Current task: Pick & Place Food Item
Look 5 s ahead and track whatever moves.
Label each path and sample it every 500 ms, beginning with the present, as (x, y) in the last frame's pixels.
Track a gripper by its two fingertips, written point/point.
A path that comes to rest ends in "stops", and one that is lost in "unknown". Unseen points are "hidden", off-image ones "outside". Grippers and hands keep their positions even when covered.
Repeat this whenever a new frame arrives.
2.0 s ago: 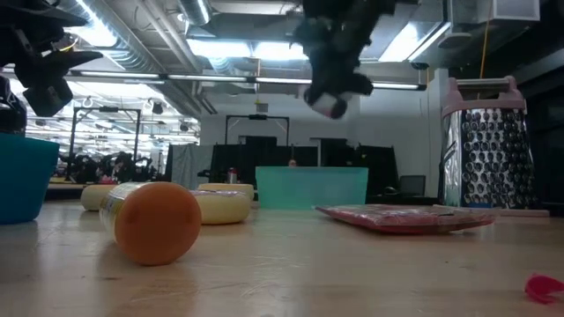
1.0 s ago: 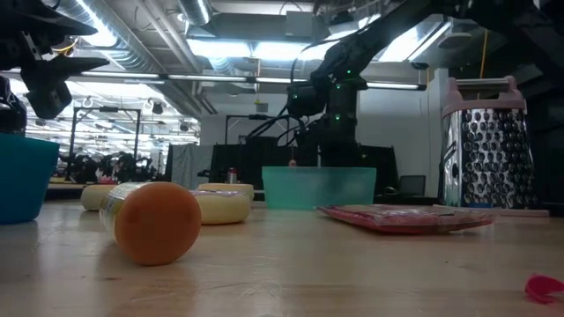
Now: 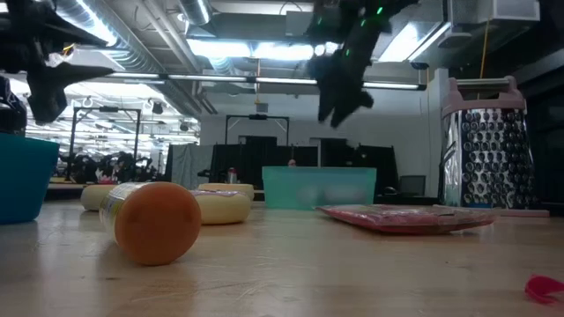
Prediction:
spice bottle with orange cap: (146, 219) (146, 219) (146, 219) (146, 219) (146, 219) (146, 219) (122, 221) (107, 213) (156, 55) (279, 50) (310, 99)
robot's left gripper: (113, 70)/(110, 46) (109, 28)/outside outside (105, 1)/outside (103, 3)/outside (87, 3)/outside (84, 2)/outside (90, 2)/outside (100, 0)/outside outside (117, 10)/outside
robot's right gripper: (318, 119)/(329, 126) (284, 44)/(299, 66) outside/(271, 26) outside/(252, 30) (122, 16)/(184, 72) (100, 134)/(183, 173) (87, 210)/(174, 239) (92, 226)/(125, 238) (130, 56)/(146, 69) (267, 61)/(276, 66) (316, 109)/(319, 110)

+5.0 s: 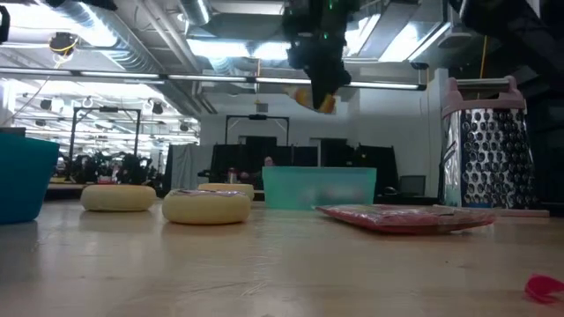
spice bottle with orange cap: (310, 99) (327, 163) (329, 176) (331, 189) (331, 195) stops
robot's left gripper: (117, 10)/outside (118, 20)/(124, 11) (118, 23)/(125, 15) (118, 23)/(125, 15) (117, 25)/(123, 17) (108, 12)/outside (92, 17)/outside (83, 72)/(40, 49) (37, 121)/outside outside outside
robot's right gripper: (316, 109)/(319, 110) (341, 172)/(341, 173) (339, 187)/(339, 187) (338, 185)/(338, 187) (320, 172)/(326, 179) (258, 82)/(269, 95) (240, 44)/(252, 62) (225, 9)/(238, 32) (225, 0)/(236, 24) outside/(234, 20) outside/(233, 19)

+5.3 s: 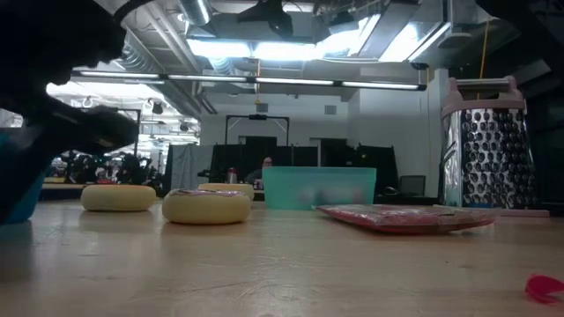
black bottle with white label and cap: hidden (42, 222) (123, 192) (204, 149) (249, 110) (238, 55) (218, 45) (234, 9) (236, 9) (238, 2) (238, 1)
robot's left gripper: outside outside (59, 194)/(44, 191) (129, 164)/(121, 160) (176, 128)/(172, 123) (182, 69)/(181, 65) (181, 56)/(180, 53) (198, 21)/(197, 17) (200, 19)/(200, 15) (201, 9)/(201, 5) (206, 9)/(205, 5)
robot's right gripper: outside/(233, 19) outside/(233, 20) outside/(235, 23) (237, 2)/(247, 24) outside/(311, 15) outside/(324, 10) outside/(274, 10) outside/(248, 1) outside/(252, 2) outside/(253, 6) outside/(254, 1)

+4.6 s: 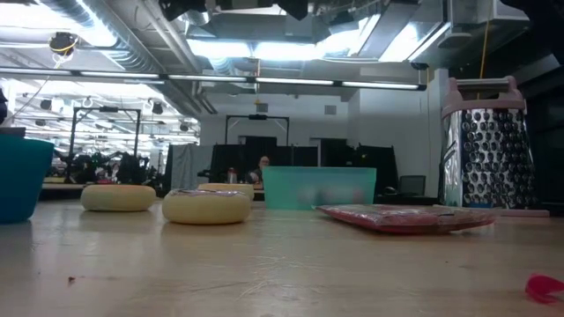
black bottle with white label and cap: (238, 1) (238, 1) hidden hidden hidden (269, 27) (303, 89) (318, 157) (321, 173) (324, 189) (326, 199)
robot's left gripper: (202, 10)/(201, 6) (209, 7)/(208, 3) (212, 4)/(211, 1) (211, 3)/outside (211, 3)/outside (201, 1)/outside outside outside outside outside outside
robot's right gripper: outside/(253, 3) outside/(255, 4) outside/(253, 10) outside/(246, 4) outside/(247, 2) (277, 31)/(280, 41) (305, 96)/(309, 103) (315, 155)/(319, 160) (317, 154)/(325, 164) (313, 149)/(328, 166) (227, 57)/(240, 91)

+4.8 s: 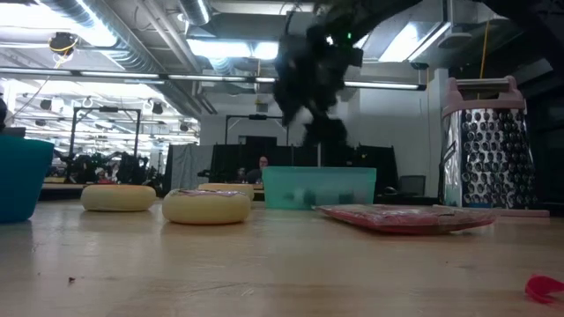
red plastic food packet: (405, 218) (405, 218) (405, 218) (405, 218) (405, 218) (405, 218) (405, 218) (403, 218) (384, 217) (349, 215) (229, 73)
robot's left gripper: outside (155, 44)/(157, 27) (161, 87)/(161, 68) (152, 128)/(153, 110) (170, 100)/(173, 78) (165, 77)/(166, 57) (171, 80)/(174, 60) (171, 81)/(174, 60) (170, 86)/(173, 65) (186, 71)/(187, 49) (199, 44)/(201, 25)
robot's right gripper: (281, 123)/(298, 149) outside outside outside (330, 108)/(366, 121) (372, 135)/(399, 154) (422, 201)/(453, 221) (393, 197)/(426, 225) (364, 205)/(391, 229) (347, 210)/(349, 211) (255, 83)/(256, 84)

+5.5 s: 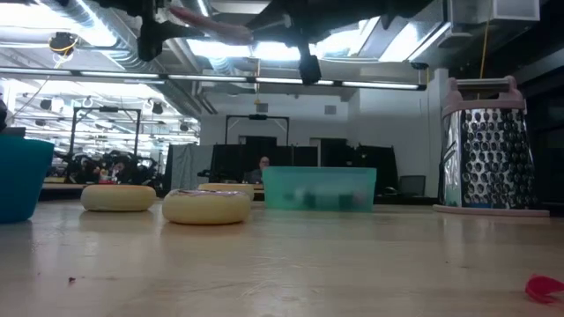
red plastic food packet: (211, 26) (210, 13) (208, 11) (173, 8) (93, 10) (46, 28) (20, 44) (7, 34) (6, 38) hidden hidden
robot's left gripper: (202, 34)/(205, 1) (204, 29)/(207, 3) (207, 9)/(207, 7) (189, 17)/(189, 15) (108, 5)/(108, 3) (41, 14)/(41, 12) outside outside outside outside outside
robot's right gripper: (238, 36)/(238, 37) (235, 22)/(236, 24) (235, 22)/(236, 23) outside/(246, 25) outside/(247, 28) outside/(246, 30) (239, 1)/(246, 33) (239, 1)/(246, 33) (239, 1)/(246, 33) outside/(243, 28) outside/(242, 26)

